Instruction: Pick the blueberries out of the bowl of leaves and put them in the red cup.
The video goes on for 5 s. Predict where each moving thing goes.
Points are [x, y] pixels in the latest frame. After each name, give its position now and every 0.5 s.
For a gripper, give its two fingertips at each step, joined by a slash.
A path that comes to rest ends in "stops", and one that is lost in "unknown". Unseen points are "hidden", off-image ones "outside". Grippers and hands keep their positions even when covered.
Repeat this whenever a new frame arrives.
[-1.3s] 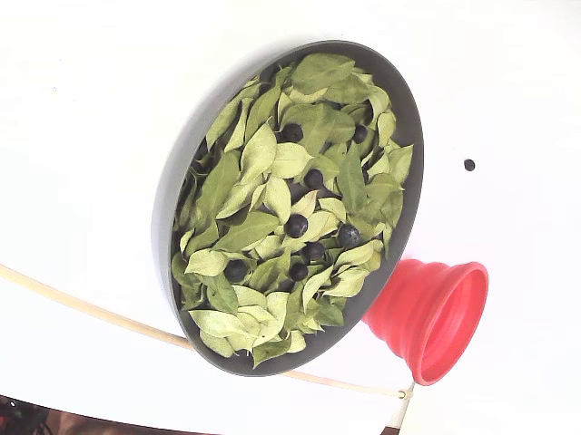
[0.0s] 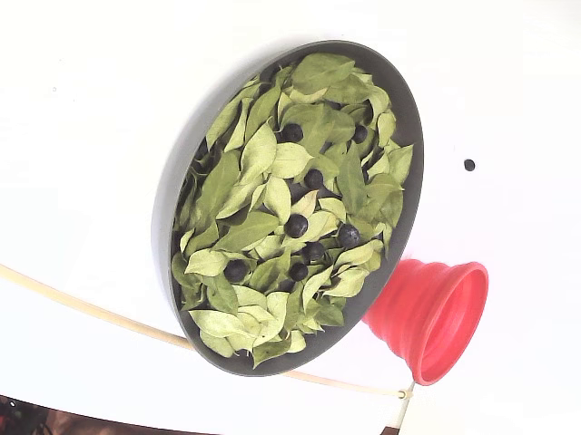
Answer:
gripper: outside outside outside outside outside outside/[557, 432] [533, 404]/[536, 396] [500, 376]/[498, 369] [462, 357]/[456, 350] [436, 333]/[429, 325] [402, 319]/[392, 310]

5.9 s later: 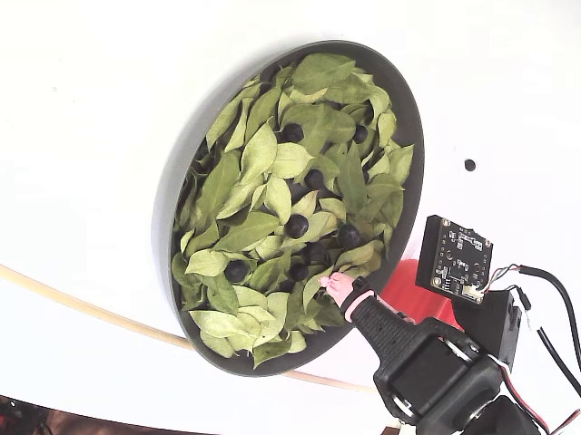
gripper: [355, 291]/[342, 282] [336, 275]/[322, 266] [326, 262]/[313, 252] [322, 249]/[309, 238] [313, 236]/[299, 224] [312, 231]/[298, 218] [307, 230]/[297, 221] [307, 230]/[301, 225] [304, 232]/[301, 229] [327, 233]/[323, 230] [358, 249]/[355, 246]

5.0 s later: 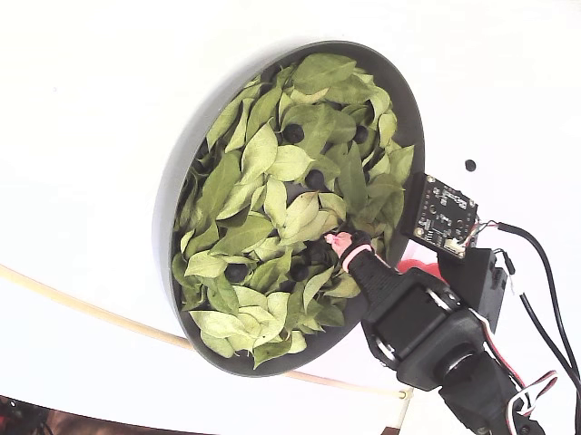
gripper: [358, 249]/[355, 246] [393, 278]/[390, 275] [420, 306]/[418, 303] [437, 332]/[434, 329] [472, 344]/[470, 341] [495, 350]/[494, 347] [479, 349]/[475, 340] [477, 332]/[471, 321] [475, 312]/[470, 301] [451, 300]/[445, 288] [423, 289]/[416, 278]

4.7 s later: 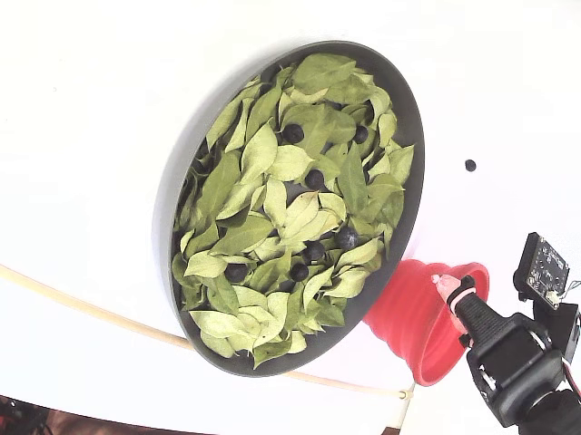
gripper: [445, 296]/[439, 285] [414, 282]/[406, 270] [384, 278]/[375, 266] [374, 269]/[364, 257] [368, 262]/[359, 251] [365, 252]/[355, 241] [361, 248]/[351, 236] [355, 248]/[346, 237] [351, 250]/[343, 240] [352, 248]/[348, 243] [352, 248]/[350, 246]

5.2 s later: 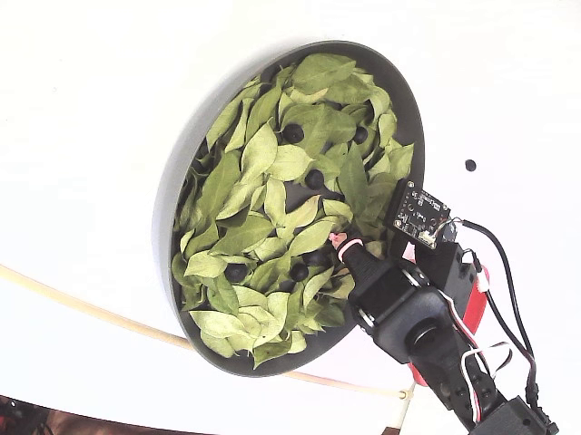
dark blueberry: [313, 256] [313, 256] [313, 256] [313, 256] [313, 257] [314, 257] [314, 257] [314, 257] [317, 261] [319, 266] [318, 268]
gripper: [352, 249]/[350, 246] [370, 245]/[368, 244] [378, 246]/[371, 240] [369, 249]/[362, 242] [362, 249]/[355, 241] [356, 246]/[350, 239] [353, 245]/[346, 236] [351, 247]/[344, 238] [346, 250]/[340, 241] [343, 253]/[340, 249] [345, 253]/[342, 249]

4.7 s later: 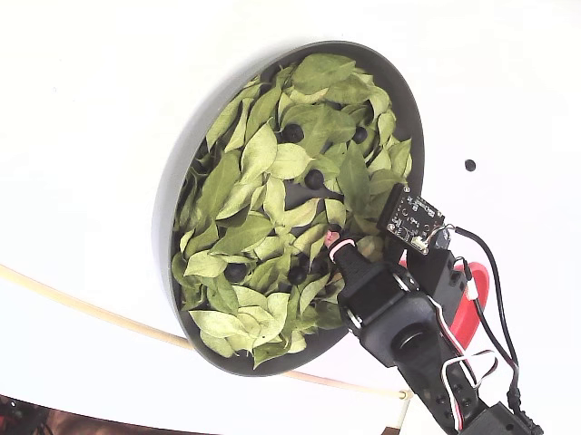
gripper: [343, 253]/[340, 249] [346, 252]/[343, 249] [368, 248]/[365, 245] [389, 252]/[386, 248] [400, 263]/[398, 260] [444, 275]/[441, 272] [470, 290]/[468, 287] [476, 312]/[474, 310] [472, 330]/[470, 328] [466, 334]/[459, 326] [473, 316]/[467, 308]

